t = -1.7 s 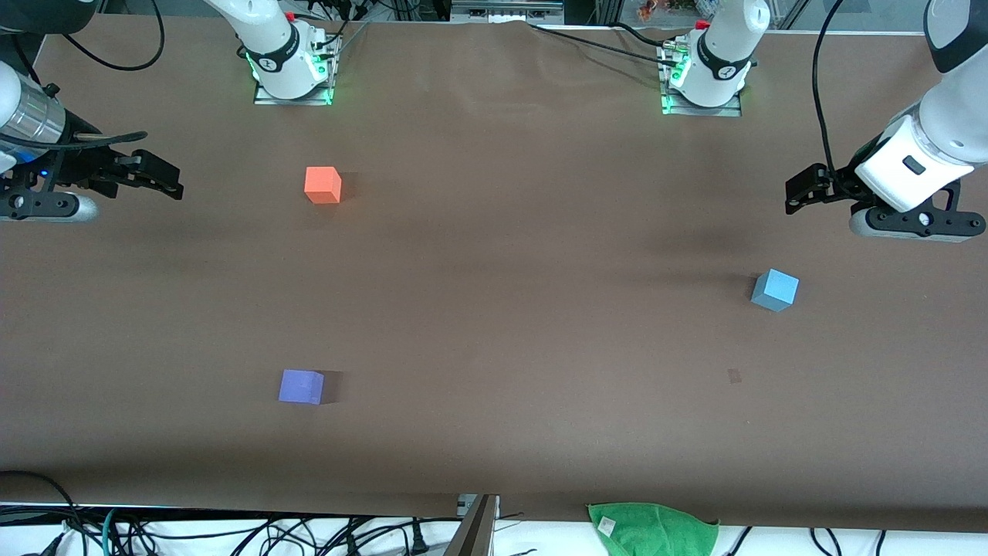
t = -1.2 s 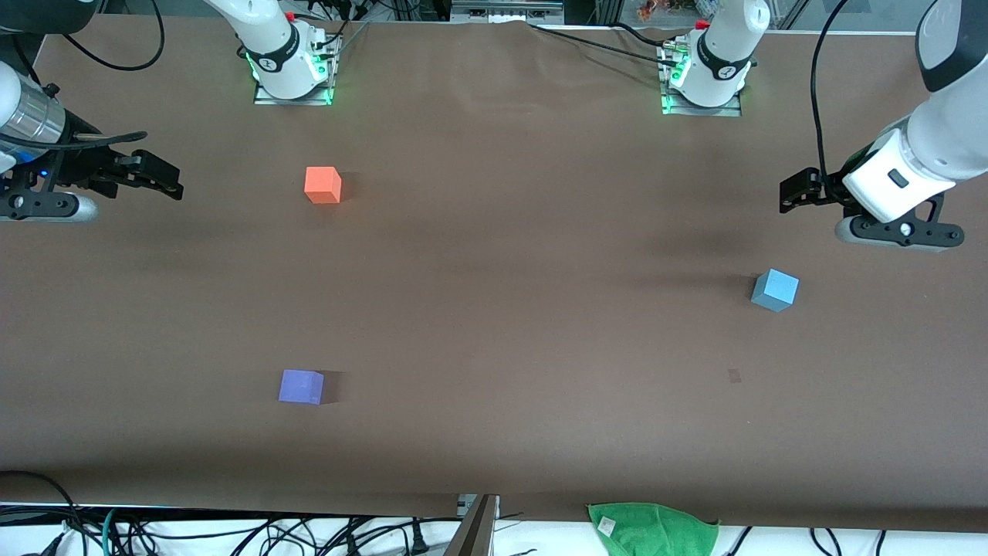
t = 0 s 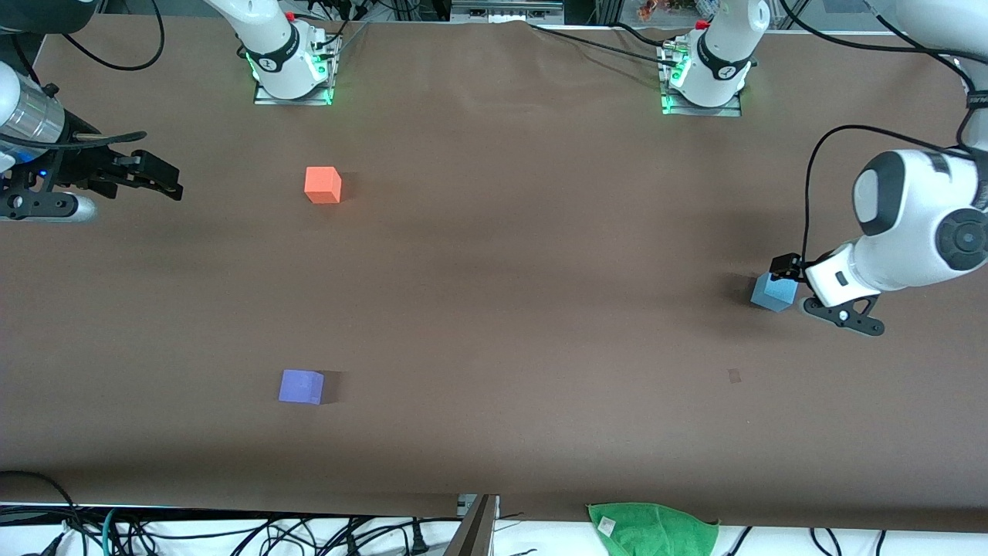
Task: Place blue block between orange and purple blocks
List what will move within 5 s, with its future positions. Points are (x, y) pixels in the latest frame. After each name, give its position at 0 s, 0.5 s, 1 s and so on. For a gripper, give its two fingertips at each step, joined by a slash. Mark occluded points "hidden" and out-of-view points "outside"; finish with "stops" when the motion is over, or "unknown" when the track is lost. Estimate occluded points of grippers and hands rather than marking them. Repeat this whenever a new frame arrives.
light blue block: (775, 290) (775, 290) (775, 290) (775, 290) (775, 290) (775, 290) (775, 293) (741, 290) (629, 269) hidden hidden
robot's left gripper: (774, 276)/(819, 291) (765, 281)/(807, 296) (765, 282)/(805, 296) (766, 282)/(807, 296) (757, 275)/(796, 287) (760, 280)/(798, 291) (765, 288)/(789, 296) (752, 286)/(776, 295) (611, 263)/(638, 267) (497, 266)/(521, 265) (478, 272)/(507, 272)
robot's right gripper: (118, 193)/(177, 194) (118, 193)/(177, 194) (118, 193)/(177, 194) (118, 193)/(177, 194) (118, 193)/(177, 194) (118, 193)/(177, 195) (118, 193)/(177, 195) (118, 193)/(177, 195) (117, 194)/(176, 195) (121, 202)/(179, 203) (128, 215)/(182, 218)

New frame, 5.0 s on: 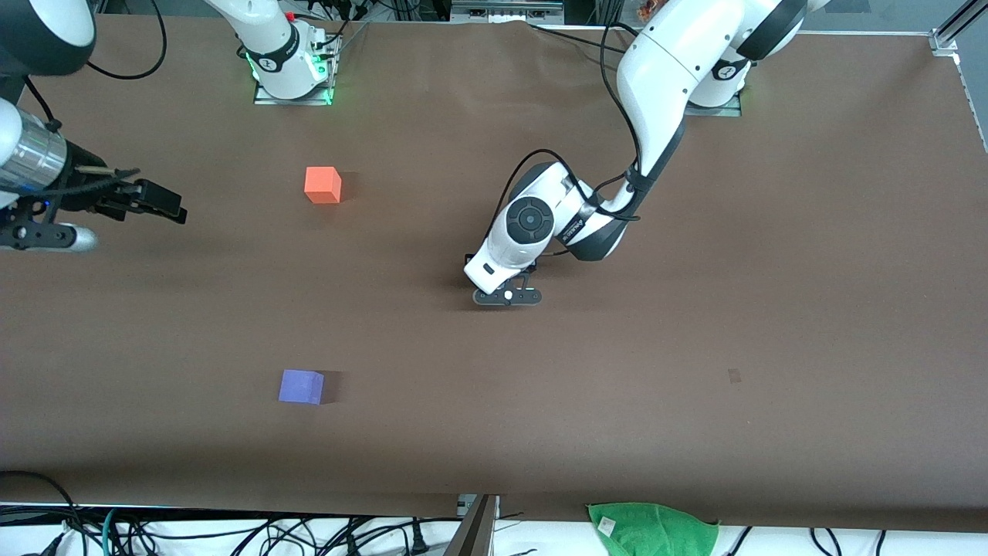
light blue block: hidden hidden hidden (492, 272) (492, 272) (492, 272) (492, 272) (488, 279) (428, 292) (321, 282) (321, 273)
robot's left gripper: (479, 272)/(506, 272) (487, 273)/(529, 272) (572, 253)/(621, 249) (697, 217)/(753, 225) (736, 188)/(795, 200) (783, 218)/(845, 223) (802, 187)/(863, 189) stops
robot's right gripper: (127, 214)/(182, 217) (153, 223)/(207, 224) (227, 238)/(279, 232) (375, 257)/(422, 258) (460, 261)/(501, 266) (466, 270)/(506, 273) (477, 267)/(516, 270) (482, 273)/(507, 274) (411, 293)/(438, 292) (308, 282)/(333, 278) (306, 275)/(335, 272)

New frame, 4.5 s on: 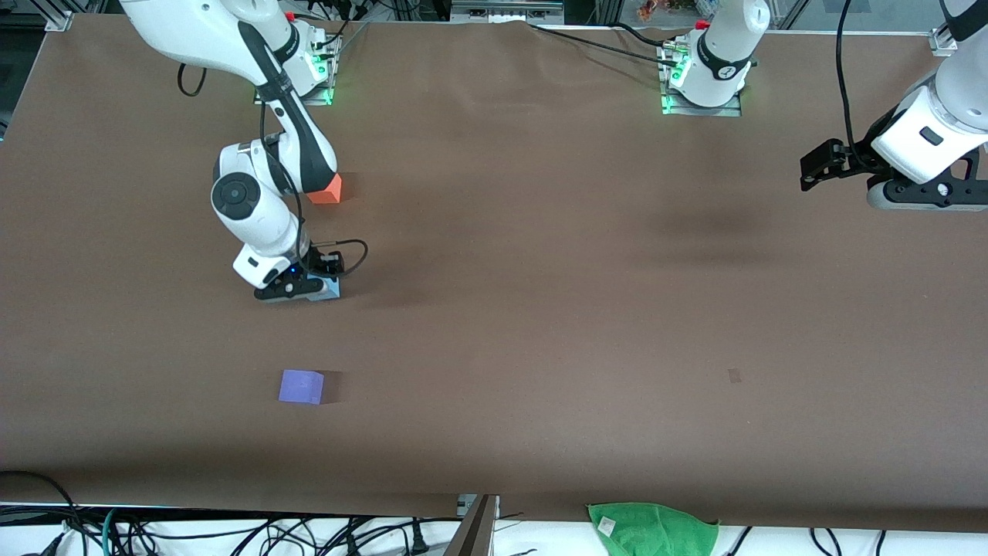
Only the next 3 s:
robot's right gripper: (309, 283)/(334, 280) (307, 275)/(335, 272) (294, 277)/(334, 274) (265, 248)/(311, 245) (200, 202)/(253, 198) (154, 200)/(212, 196) (156, 205)/(215, 200)

